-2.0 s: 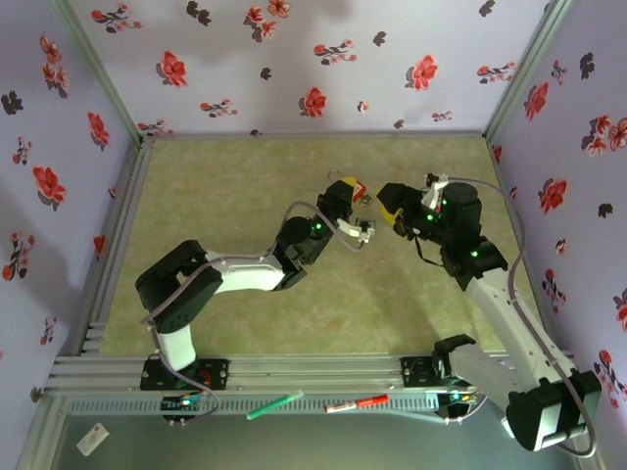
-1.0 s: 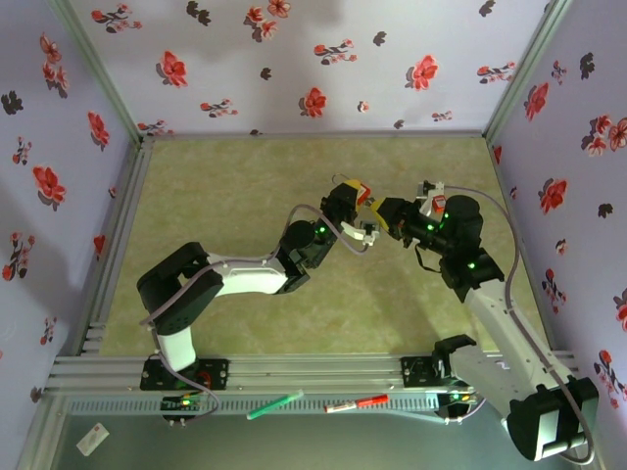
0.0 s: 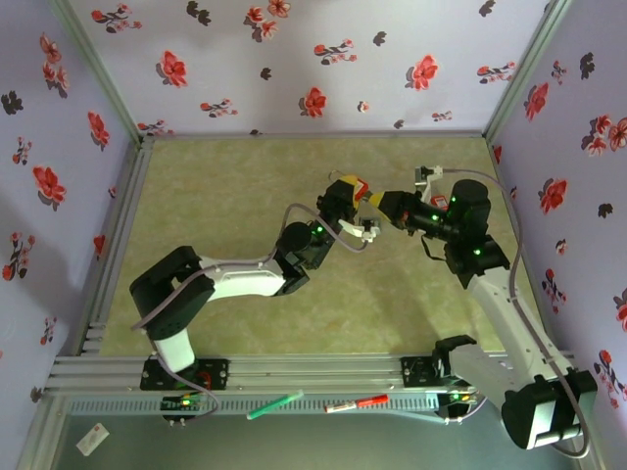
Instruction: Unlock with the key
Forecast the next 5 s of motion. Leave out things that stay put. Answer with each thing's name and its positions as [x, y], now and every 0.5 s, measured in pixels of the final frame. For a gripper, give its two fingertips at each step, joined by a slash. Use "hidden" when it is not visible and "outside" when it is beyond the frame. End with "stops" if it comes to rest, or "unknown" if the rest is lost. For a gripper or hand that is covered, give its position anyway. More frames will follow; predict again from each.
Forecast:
red padlock: [353, 185] [346, 182] [348, 191] [357, 207] [339, 208] [341, 226] [343, 227] hidden hidden hidden hidden
key with ring: [367, 196] [362, 195] [364, 204] [368, 220] [346, 217] hidden hidden hidden hidden hidden hidden
robot's left gripper: [358, 179]/[360, 183] [350, 173]/[350, 177] [355, 188]/[355, 191] [359, 199]/[361, 203] [342, 197]/[346, 204] [345, 221]/[347, 229] [347, 224]/[348, 232] [348, 223]/[349, 231] [345, 218]/[347, 225] [320, 186]/[324, 192] [321, 178]/[324, 183]
robot's right gripper: [370, 200]/[370, 201] [364, 192]/[364, 193] [364, 197]/[362, 210] [386, 217]/[403, 223] [391, 216]/[410, 212] [360, 222]/[374, 213] [349, 231]/[361, 221] [349, 227]/[355, 223] [347, 218]/[351, 217] [381, 199]/[402, 206] [349, 205]/[360, 206]

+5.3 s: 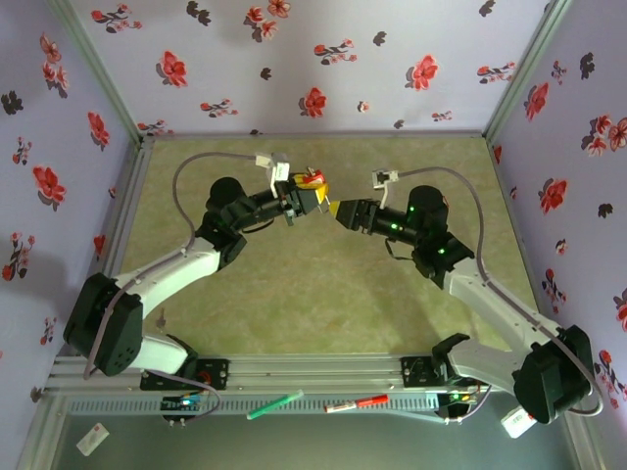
red padlock: [315, 186] [316, 196] [317, 206] hidden hidden hidden hidden [309, 259] [310, 257] [315, 253] [322, 249]
key with ring: [311, 170] [315, 185] [320, 200] hidden hidden hidden hidden [333, 262] [332, 263] stops
robot's left gripper: [324, 181]/[327, 186] [328, 185]/[330, 190] [329, 206]/[331, 211] [312, 215]/[315, 221] [320, 232]/[322, 238] [316, 240]/[325, 267] [265, 213]/[295, 236] [229, 239]/[261, 237] [224, 235]/[257, 233] [219, 235]/[253, 234] [217, 225]/[252, 222]
robot's right gripper: [332, 205]/[341, 205] [328, 209]/[339, 211] [341, 212]/[358, 217] [376, 229]/[396, 235] [375, 234]/[396, 241] [376, 237]/[397, 244] [343, 248]/[365, 246] [312, 264]/[331, 249] [309, 258]/[326, 244] [315, 252]/[326, 247] [319, 245]/[344, 244]

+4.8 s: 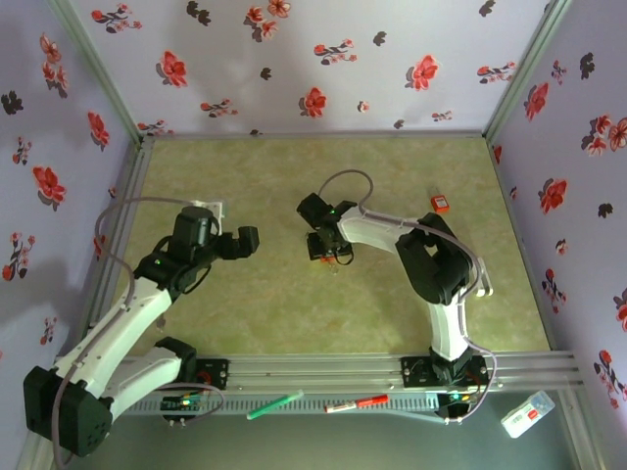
robot's left gripper: [218, 233]/[252, 232] [224, 209]/[257, 207] [269, 203]/[300, 207] [269, 203]/[301, 207] [216, 213]/[247, 203] [169, 259]/[198, 236] [149, 305]/[170, 273] [148, 306]/[168, 275] [154, 319]/[172, 291] [157, 316]/[170, 298] [173, 299]/[175, 297]
robot's right gripper: [318, 253]/[336, 251] [366, 198]/[398, 202] [428, 207]/[453, 208] [434, 205]/[457, 205] [438, 206]/[463, 209] [444, 222]/[470, 229] [430, 208]/[455, 217] [411, 198]/[435, 207] stops

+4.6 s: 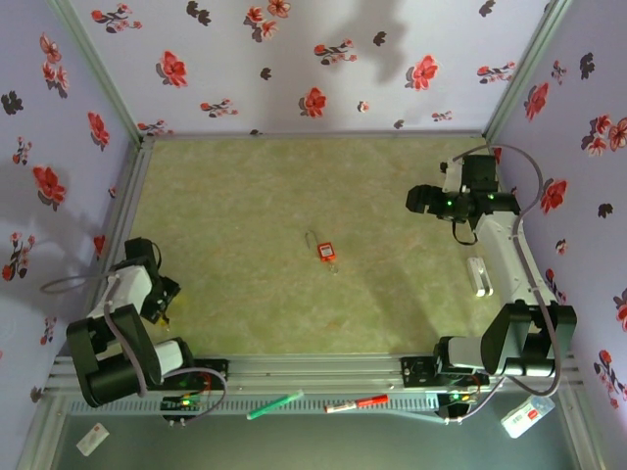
small metal key: [166, 318] [166, 317] [167, 317] [167, 317] hidden [167, 317] [167, 316] [168, 316] [175, 316] [183, 316] [182, 317]
robot's left gripper: [159, 314]/[171, 298] [175, 297]/[176, 296] [178, 287]/[191, 267] [163, 313]/[184, 284] [175, 325]/[190, 301] [188, 300]/[204, 277] [157, 319]/[173, 290] [155, 317]/[168, 295] [165, 314]/[177, 295] [180, 313]/[191, 295] [171, 328]/[185, 302]
robot's right gripper: [411, 201]/[438, 207] [412, 199]/[438, 206] [408, 203]/[433, 211] [397, 202]/[421, 211] [394, 203]/[417, 212] [391, 204]/[414, 213] stops

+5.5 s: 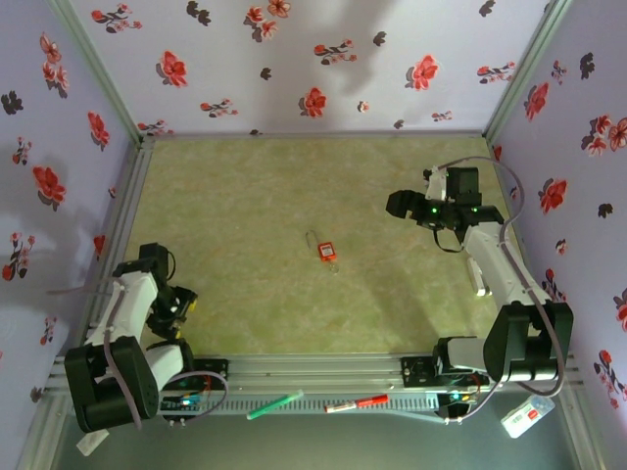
robot's left gripper: [177, 333]/[190, 311] [177, 331]/[184, 314] [177, 327]/[182, 313] [180, 321]/[181, 317] [185, 315]/[186, 315] [182, 315]/[189, 298] [186, 329]/[194, 309] [182, 325]/[188, 311] [185, 310]/[187, 305] [191, 305]/[191, 305] [192, 321]/[198, 304]

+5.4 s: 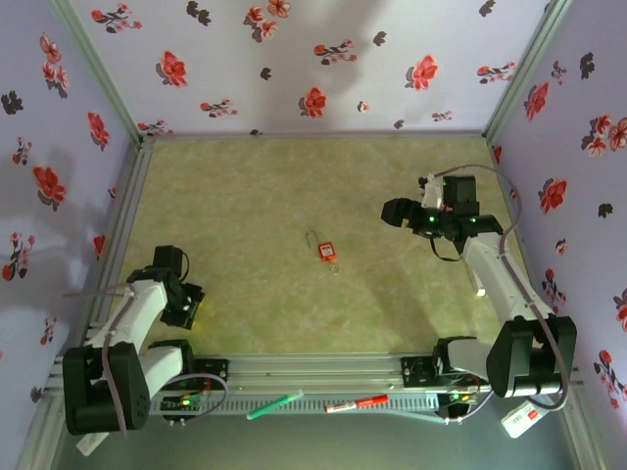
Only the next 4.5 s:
small metal key: hidden hidden hidden [184, 301] hidden hidden hidden [261, 242] [319, 223] [333, 224]
robot's left gripper: [192, 320]/[198, 306] [193, 313]/[196, 308] [191, 299]/[191, 299] [181, 297]/[193, 280] [178, 312]/[187, 293] [181, 310]/[186, 301] [185, 303]/[185, 303] [257, 235]/[257, 235] [323, 231]/[324, 231] [335, 229]/[335, 229]
robot's right gripper: [382, 213]/[403, 221] [383, 215]/[404, 222] [383, 216]/[404, 223] [383, 218]/[404, 226] [382, 218]/[403, 225] [382, 218]/[403, 225] [381, 218]/[402, 225] [363, 216]/[382, 228] [341, 209]/[354, 221] [339, 213]/[347, 222]

